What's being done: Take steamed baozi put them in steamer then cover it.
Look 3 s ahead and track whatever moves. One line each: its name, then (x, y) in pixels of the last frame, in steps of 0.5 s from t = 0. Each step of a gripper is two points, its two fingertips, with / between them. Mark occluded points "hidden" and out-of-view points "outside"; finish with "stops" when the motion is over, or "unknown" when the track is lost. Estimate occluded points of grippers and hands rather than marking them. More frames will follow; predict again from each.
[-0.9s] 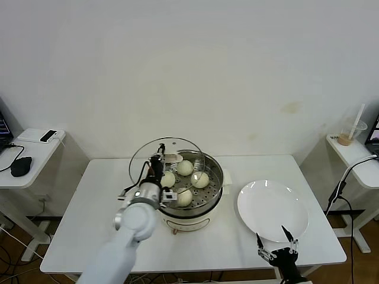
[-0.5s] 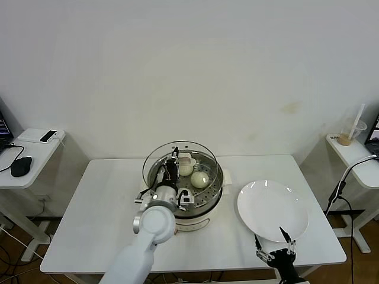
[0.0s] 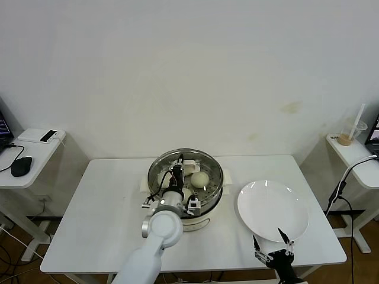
robot's left gripper: (182, 154)/(182, 156) (182, 156)/(183, 158) (181, 153)/(183, 162) (182, 155)/(188, 172) (148, 162)/(169, 178) (90, 200)/(120, 201) (82, 230)/(110, 225)
robot's right gripper: (278, 229)/(254, 235) (277, 230)/(253, 237) (275, 230)/(252, 237) (276, 232)/(252, 239) (277, 233)/(254, 240) (274, 230)/(251, 238) (268, 232)/(245, 240)

